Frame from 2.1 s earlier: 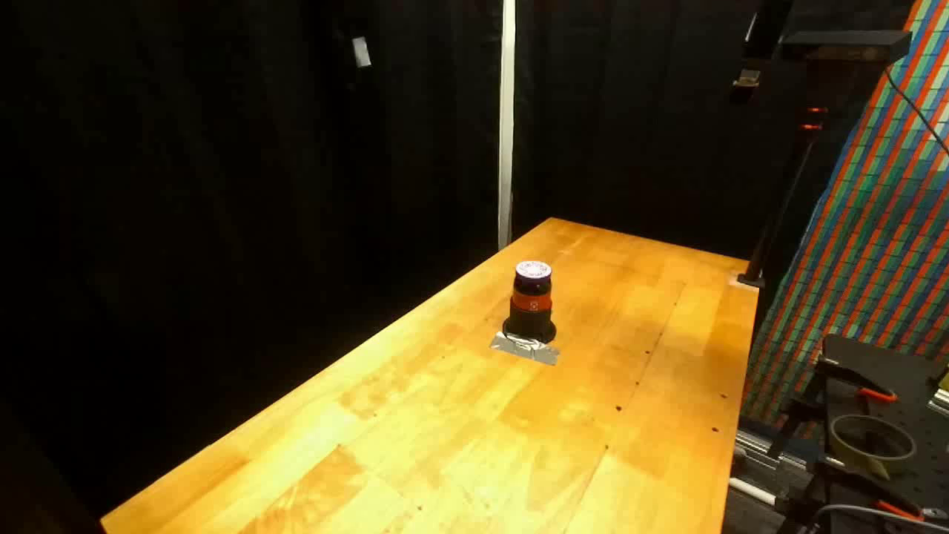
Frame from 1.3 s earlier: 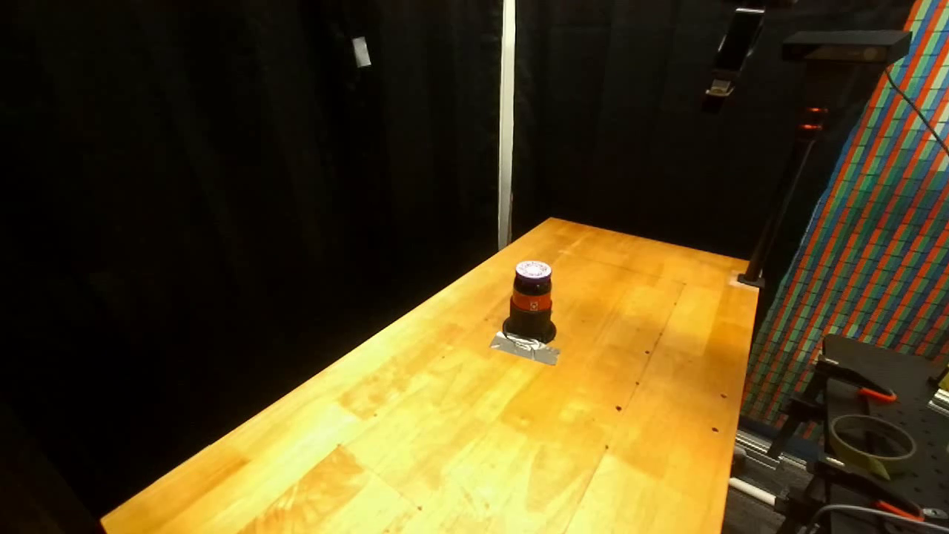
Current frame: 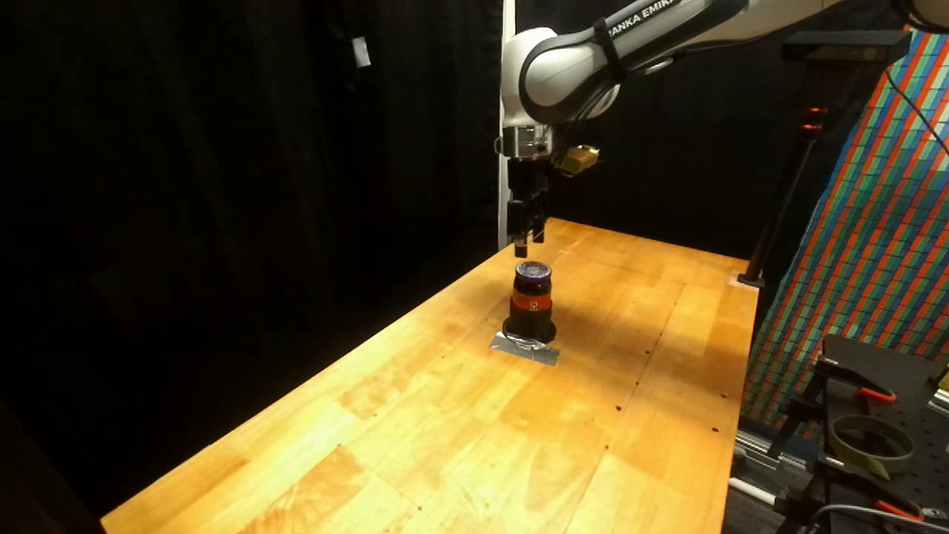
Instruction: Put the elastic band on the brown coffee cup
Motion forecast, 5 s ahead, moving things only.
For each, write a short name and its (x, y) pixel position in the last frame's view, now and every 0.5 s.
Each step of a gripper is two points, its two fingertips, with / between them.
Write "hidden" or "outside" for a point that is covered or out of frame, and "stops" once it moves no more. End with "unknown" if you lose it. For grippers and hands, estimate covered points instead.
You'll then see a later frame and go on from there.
thin elastic band: (529, 240) (515, 253) (512, 268) (519, 273) (528, 277) (535, 279) (541, 280) (543, 282) stops
gripper: (540, 241)/(525, 255) (525, 254)/(509, 268) (524, 267)/(507, 283) (529, 271)/(511, 291) (545, 272)/(528, 293) (553, 276)/(536, 298) (555, 276)/(538, 298) (570, 281)/(553, 303) (572, 293)/(564, 304) stops

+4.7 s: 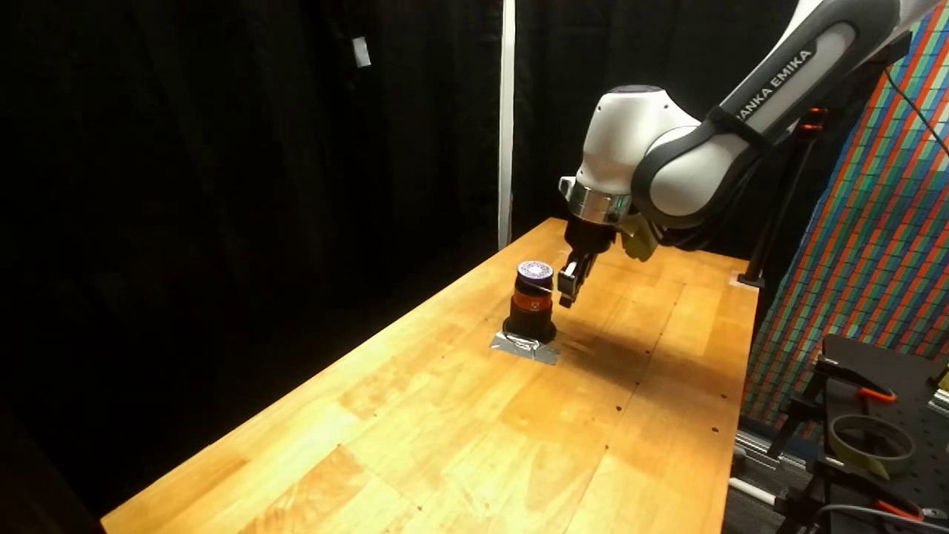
gripper: (569, 300)/(565, 306) (571, 294)/(566, 299) (570, 280)/(566, 285) (569, 291)/(565, 296) (570, 291)/(564, 295) (577, 287)/(570, 291) (574, 276)/(567, 280) (571, 273)/(564, 276) (571, 263)/(565, 267) (567, 235)/(561, 238) (572, 276)/(566, 280)

